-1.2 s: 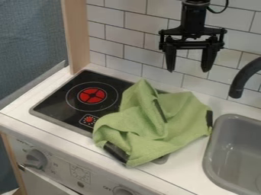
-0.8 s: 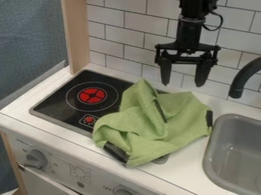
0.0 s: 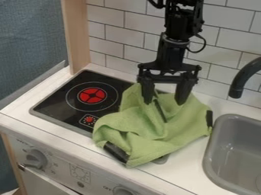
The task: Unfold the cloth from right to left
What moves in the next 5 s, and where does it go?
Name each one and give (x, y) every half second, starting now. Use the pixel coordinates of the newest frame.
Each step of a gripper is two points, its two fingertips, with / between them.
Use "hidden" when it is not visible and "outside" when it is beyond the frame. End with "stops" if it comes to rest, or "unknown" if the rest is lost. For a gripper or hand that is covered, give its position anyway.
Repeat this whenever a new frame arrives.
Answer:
green cloth: (152, 123) (152, 123) (152, 124) (153, 124) (153, 124) (152, 123) (150, 122) (146, 121) (143, 119) (140, 118) (139, 118)
black robot gripper: (148, 104)/(179, 105) (154, 112)/(185, 111) (161, 115)/(180, 114) (166, 116)/(174, 115) (167, 116)/(173, 116) (160, 103)/(166, 103) (138, 88)/(143, 88) (118, 79)/(123, 79) (105, 77)/(110, 76) (95, 78)/(104, 78) (85, 80)/(100, 80)

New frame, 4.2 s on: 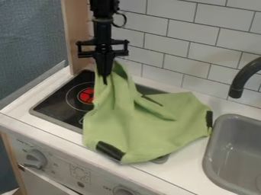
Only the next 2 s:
green cloth: (142, 119) (140, 118) (138, 117) (136, 117) (136, 116)
black robot gripper: (102, 77)/(106, 77) (91, 79)/(102, 79) (80, 81)/(98, 81) (69, 83)/(94, 84) (69, 69)/(98, 68)

